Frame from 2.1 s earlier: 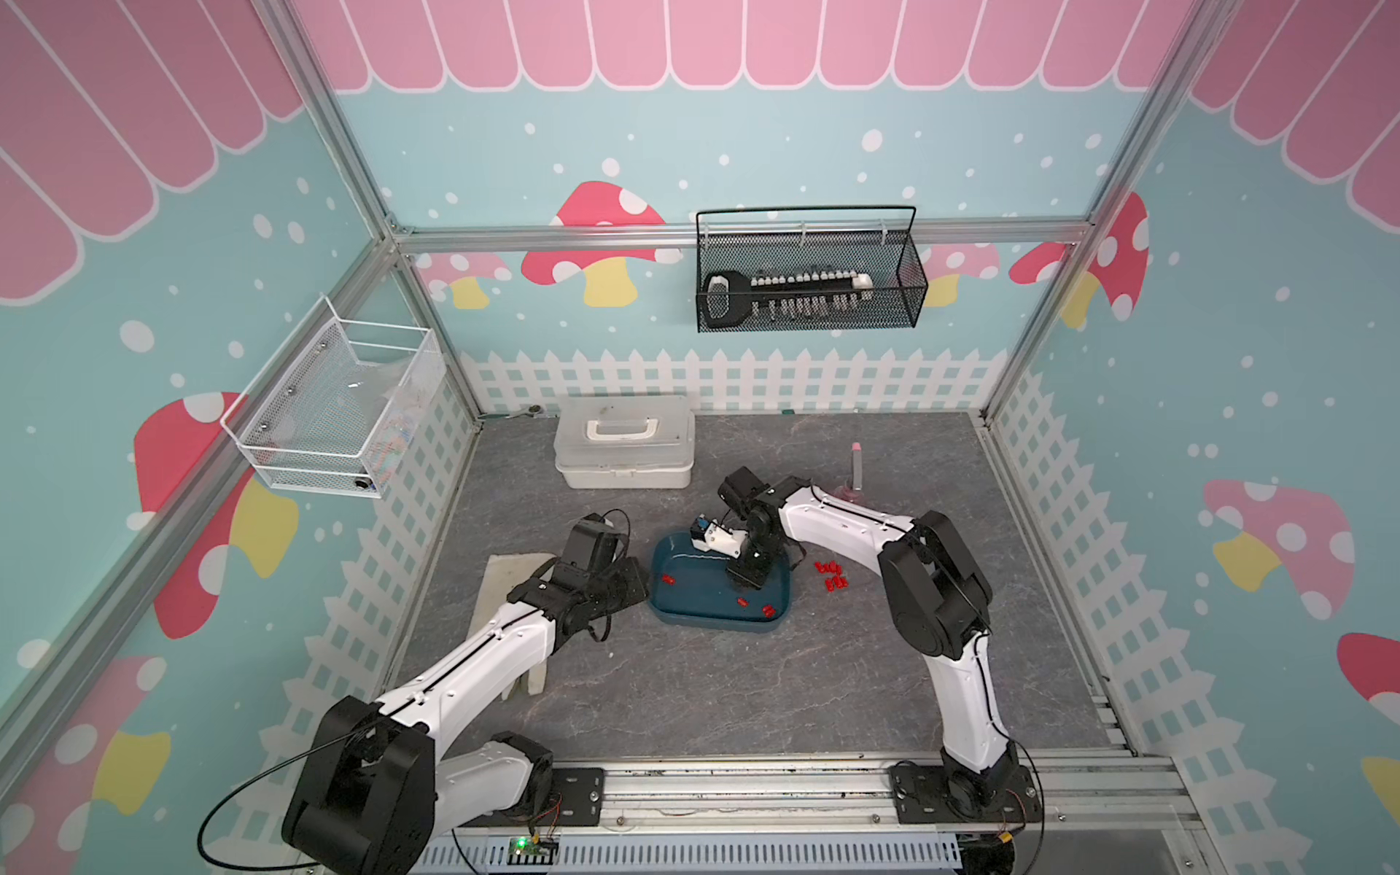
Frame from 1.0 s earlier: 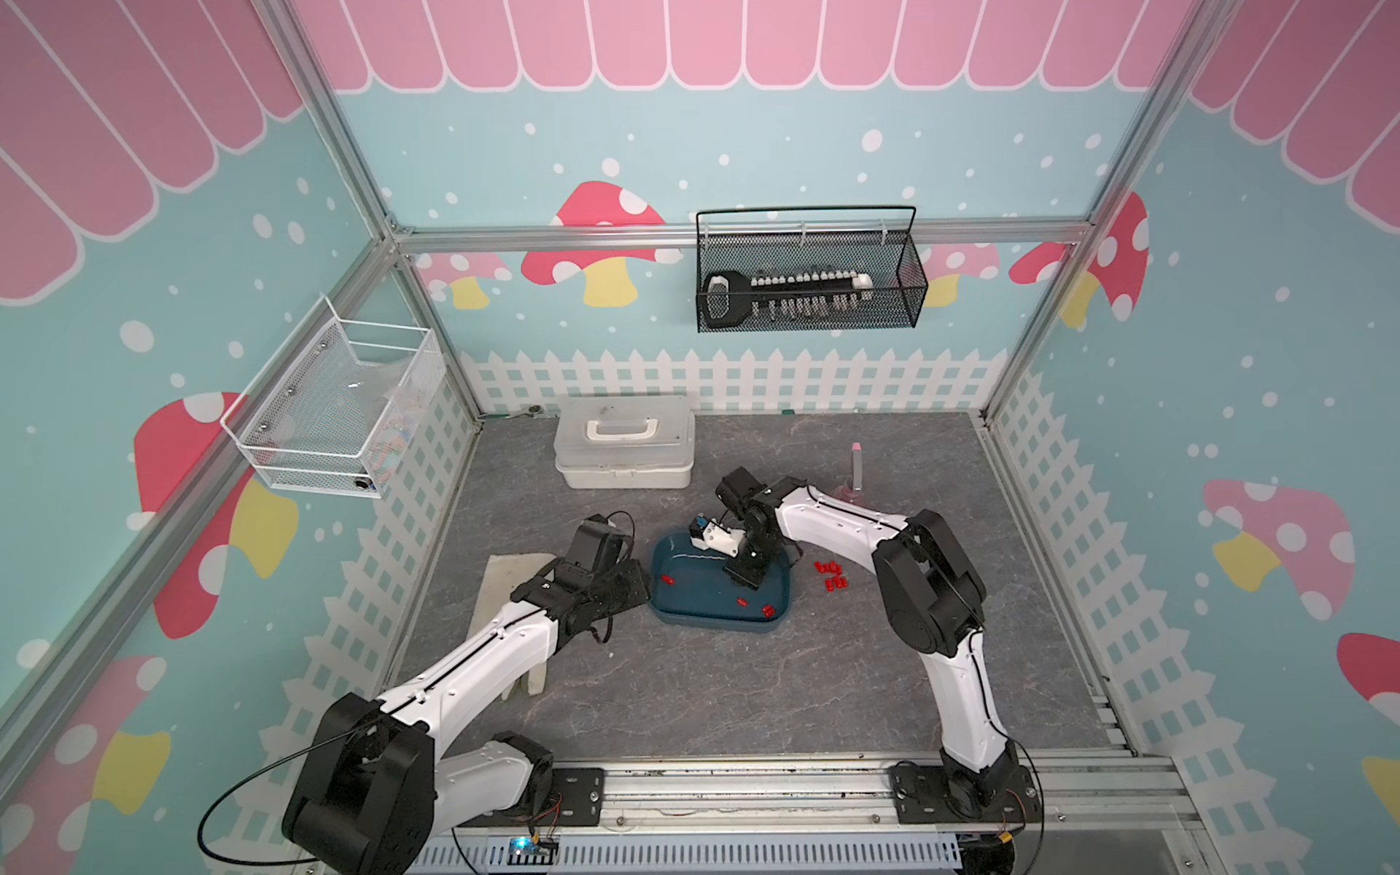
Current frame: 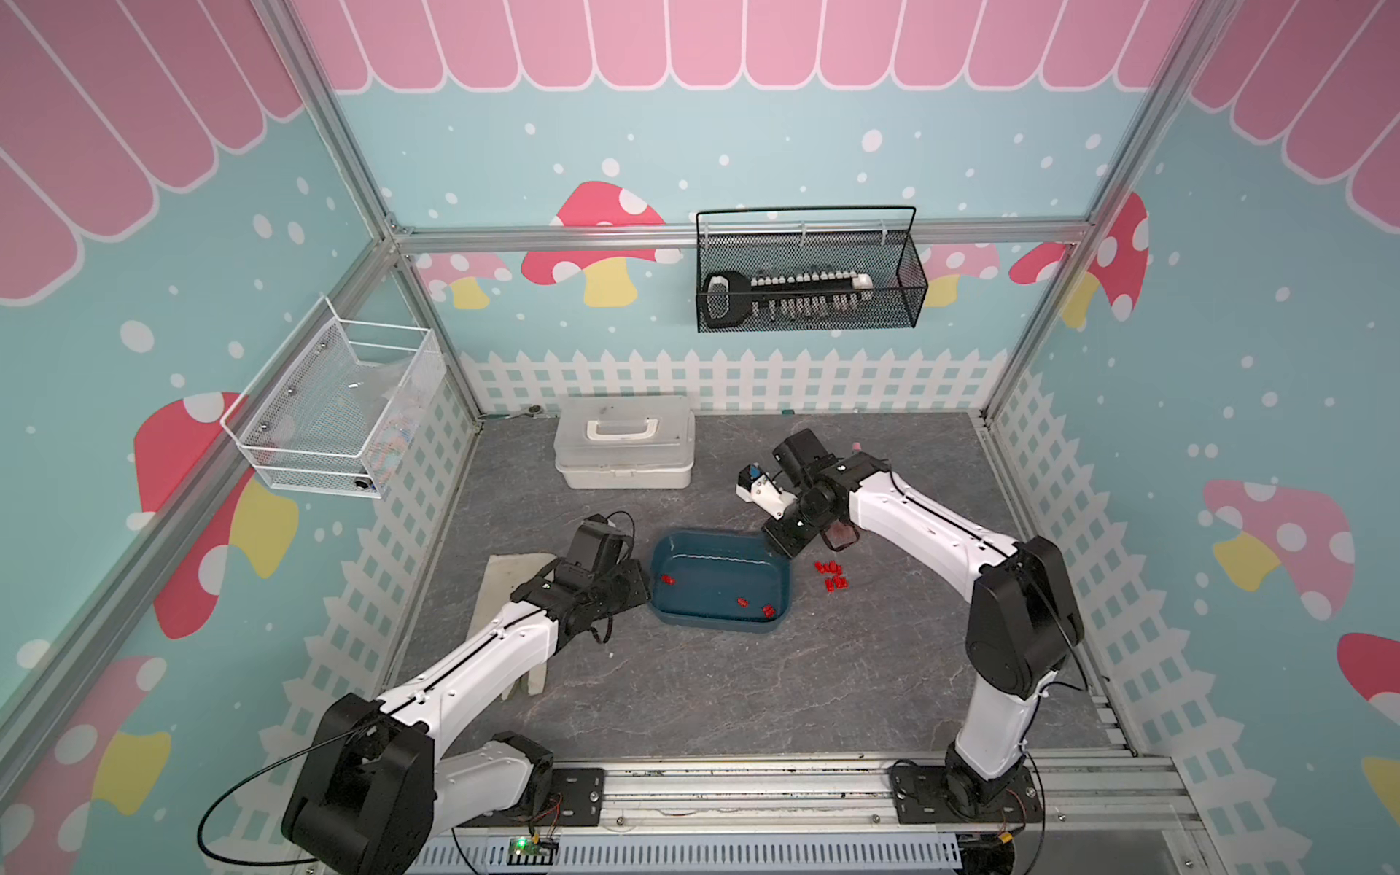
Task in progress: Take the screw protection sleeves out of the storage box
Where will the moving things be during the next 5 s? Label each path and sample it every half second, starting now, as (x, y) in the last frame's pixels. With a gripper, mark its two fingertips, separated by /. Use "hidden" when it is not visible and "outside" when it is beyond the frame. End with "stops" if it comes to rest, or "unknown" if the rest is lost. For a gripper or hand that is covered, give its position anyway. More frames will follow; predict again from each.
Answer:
robot's right gripper: (768, 547)/(771, 543) (810, 560)/(814, 557) (818, 573)/(823, 571) (819, 584)/(824, 581) (819, 589)/(824, 587) (819, 584)/(824, 581) (818, 583)/(825, 579) (818, 581)/(827, 577) (806, 550)/(816, 543) (718, 550)/(725, 540) (679, 572)/(686, 563)

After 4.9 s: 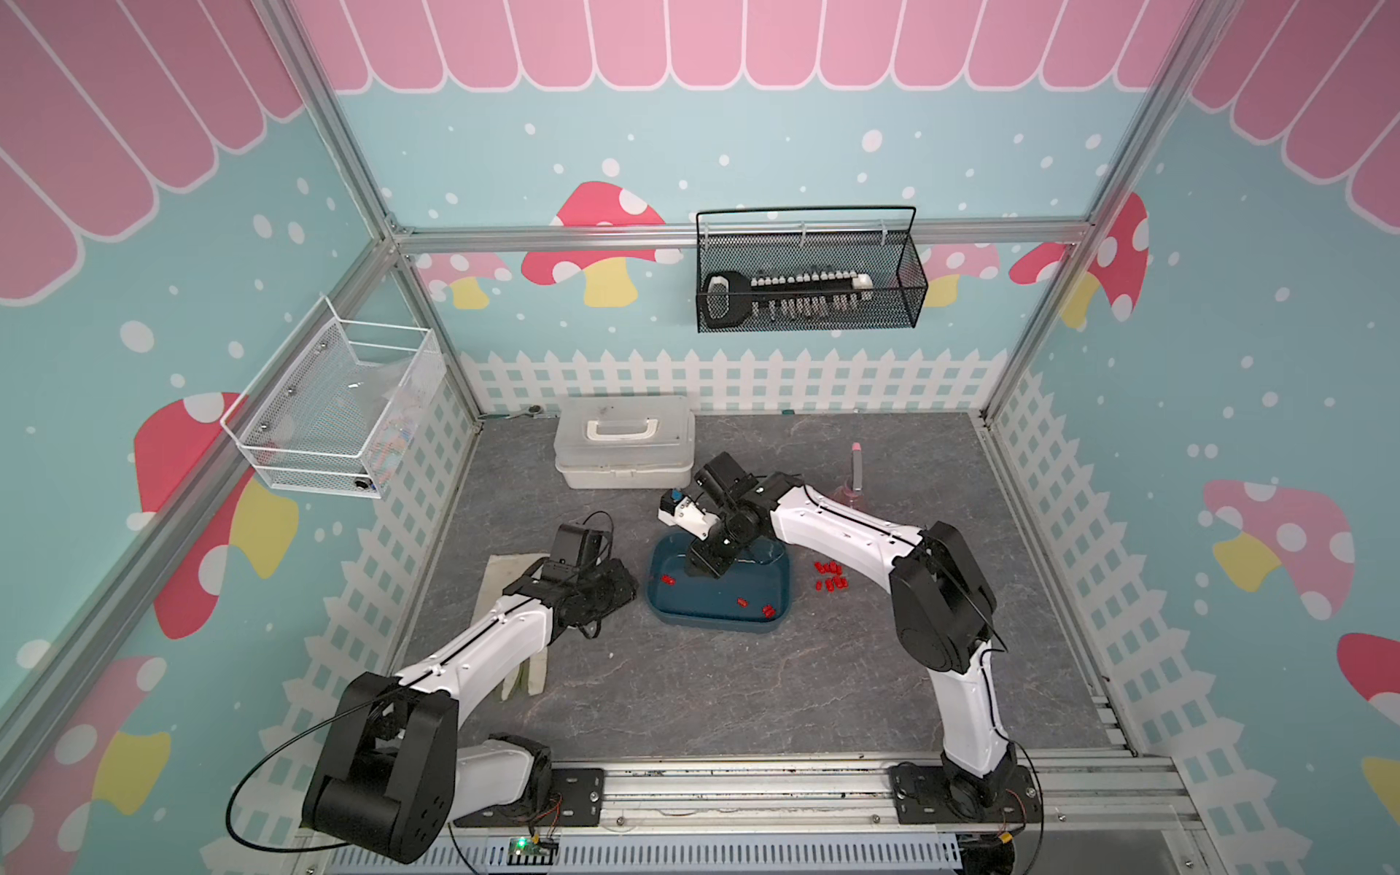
robot's right gripper: (688, 572)/(695, 563) (671, 581)/(680, 571) (667, 583)/(678, 573) (664, 578)/(668, 573) (666, 574)/(669, 571) (667, 569)/(670, 566) (689, 546)/(692, 542) (746, 552)/(750, 548) (831, 570)/(836, 567) (842, 593)/(848, 590) (848, 597)/(854, 594)

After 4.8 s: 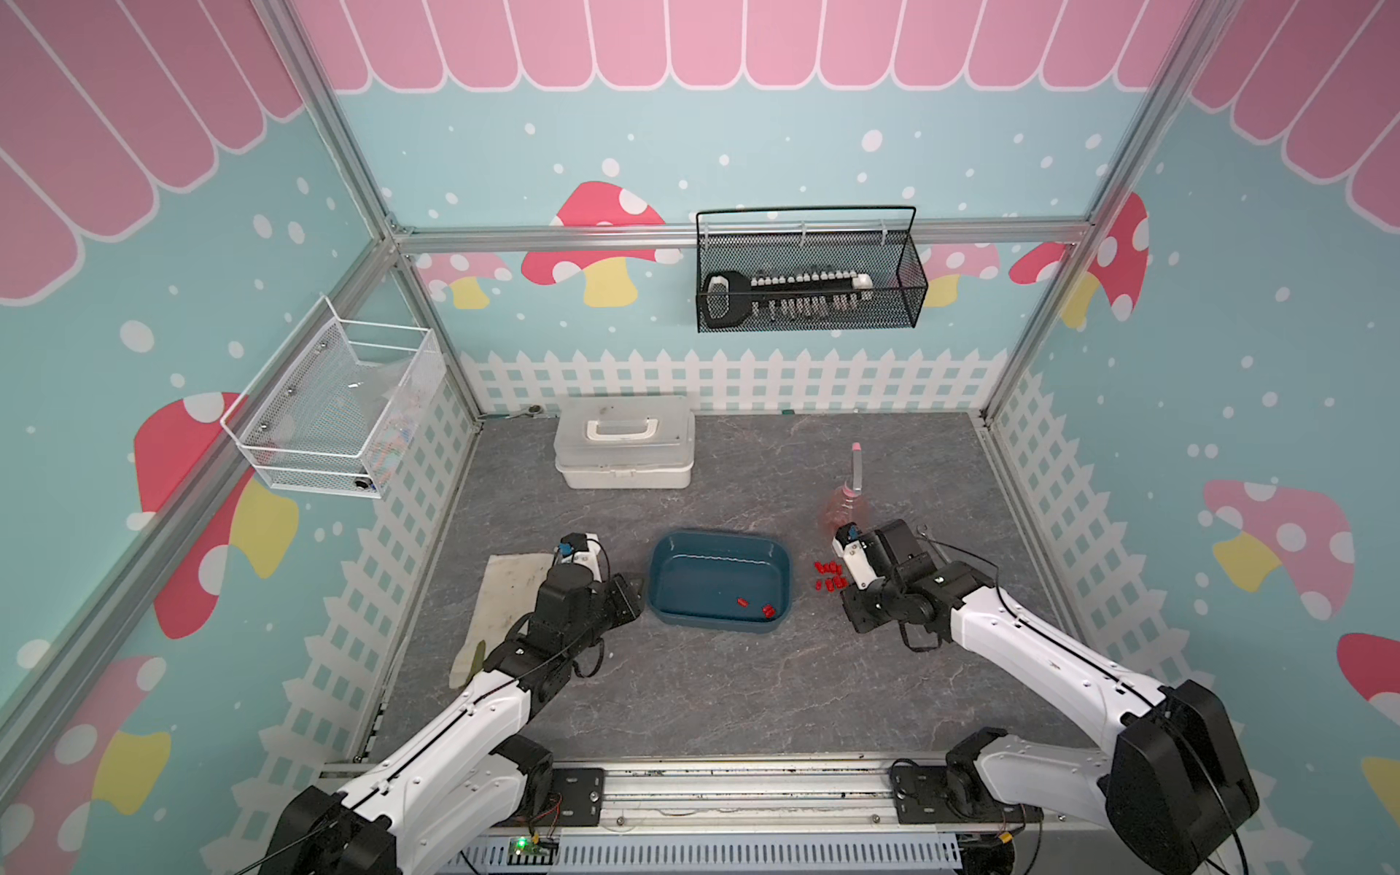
robot's right gripper: (849, 602)/(855, 600) (845, 601)/(852, 600) (845, 600)/(851, 598) (842, 601)/(848, 600) (847, 599)/(854, 597) (845, 595)/(853, 593) (846, 594)/(854, 592) (843, 592)/(853, 589) (840, 593)/(852, 590) (836, 574)/(852, 569) (813, 568)/(827, 562)

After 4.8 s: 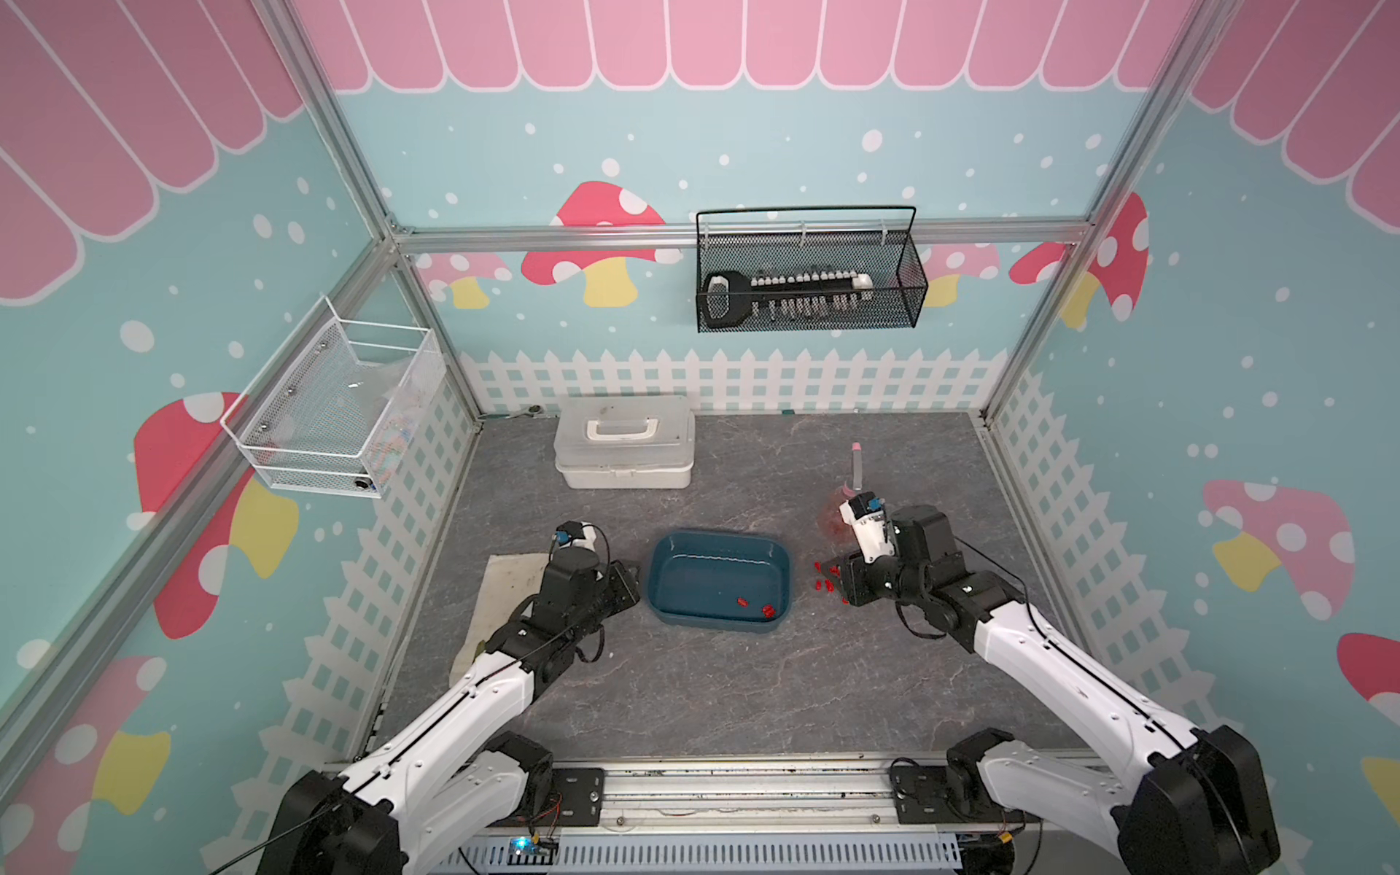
teal storage box: (720, 577) (720, 577) (720, 577) (720, 577) (720, 577) (720, 579) (719, 592) (717, 608) (715, 619) (711, 598) (705, 587)
red screw protection sleeve: (742, 604) (742, 604) (742, 604) (742, 604) (742, 604) (742, 605) (743, 616) (749, 620) (761, 610) (752, 585) (745, 570)
red screw protection sleeve: (770, 610) (770, 610) (770, 610) (770, 610) (770, 610) (769, 609) (764, 607) (764, 608) (768, 610) (758, 587) (752, 572)
robot's left gripper: (623, 575)/(641, 567) (634, 554)/(660, 545) (637, 550)/(663, 547) (643, 564)/(659, 564) (649, 562)/(659, 563) (654, 565)/(657, 565) (650, 580)/(652, 580) (648, 593)/(650, 593) (645, 604)/(647, 605) (645, 570)/(647, 570) (639, 570)/(641, 570)

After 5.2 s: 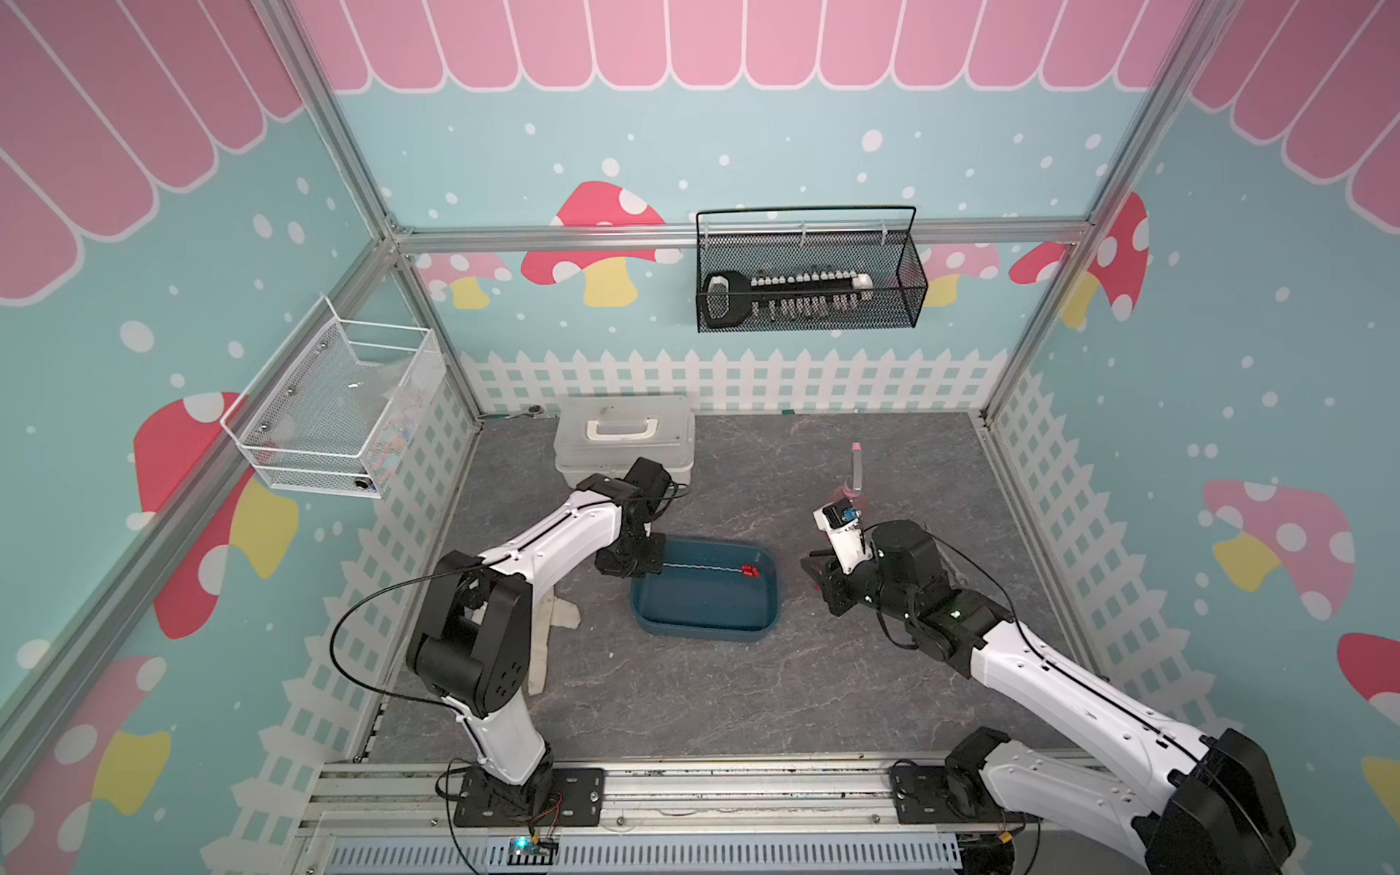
robot's left gripper: (636, 572)/(639, 573) (630, 557)/(650, 557) (606, 552)/(624, 546) (660, 522)/(676, 521) (737, 539)/(748, 543) (743, 577)/(754, 582) stops
robot's right gripper: (802, 562)/(811, 556) (801, 562)/(811, 556) (788, 548)/(799, 541) (758, 559)/(770, 552) (843, 559)/(856, 555) (895, 567)/(906, 566) (883, 563)/(894, 562) stops

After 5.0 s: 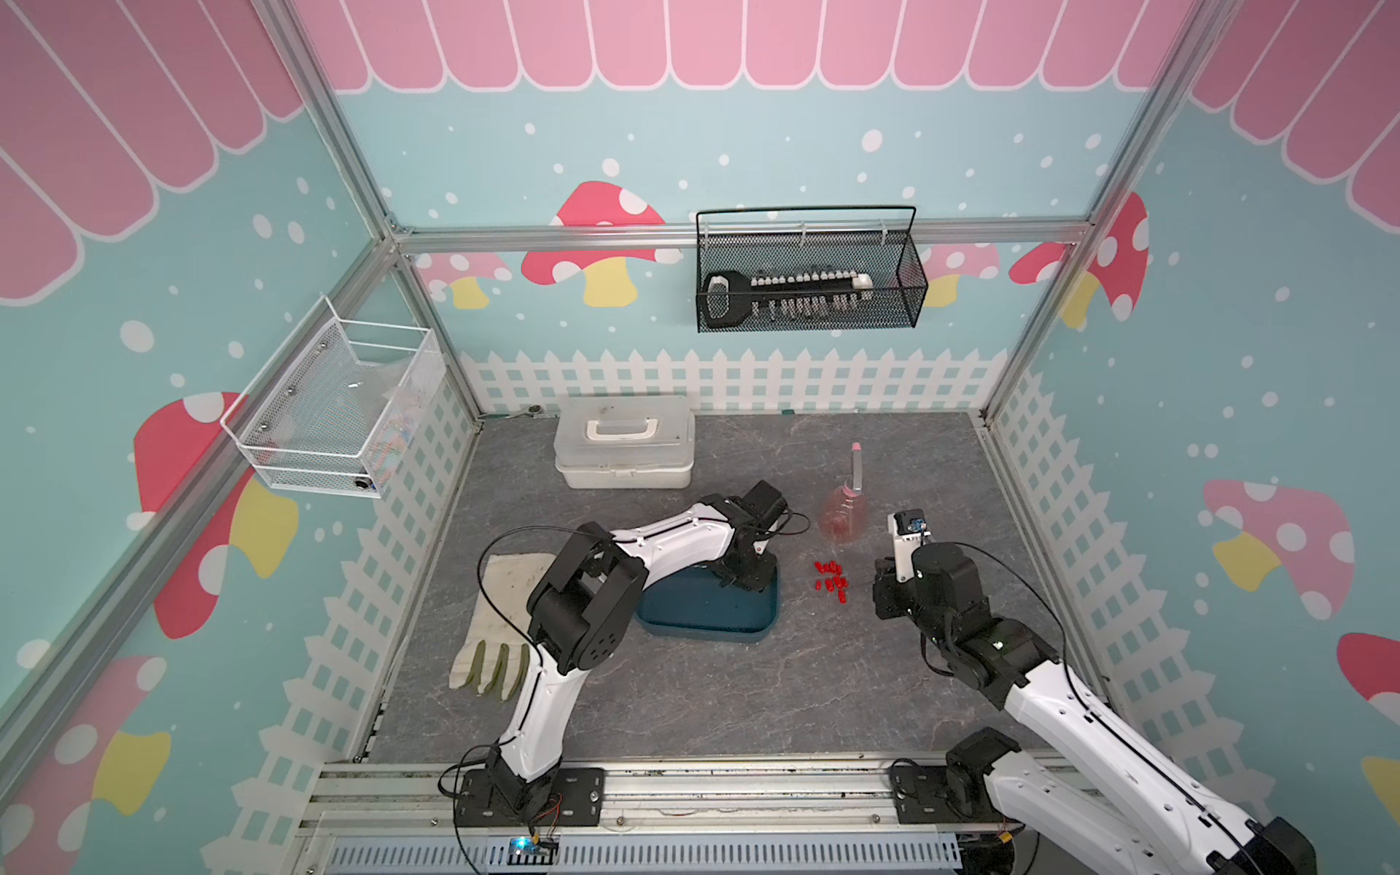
robot's left gripper: (748, 581)/(753, 583) (745, 574)/(750, 576) (751, 565)/(756, 567) (803, 545)/(808, 547) (818, 560)/(823, 562) (815, 565)/(820, 568) (814, 566)/(819, 568) (808, 569)/(813, 571) (806, 568)/(819, 572) (801, 554)/(815, 559) (744, 527)/(760, 530)

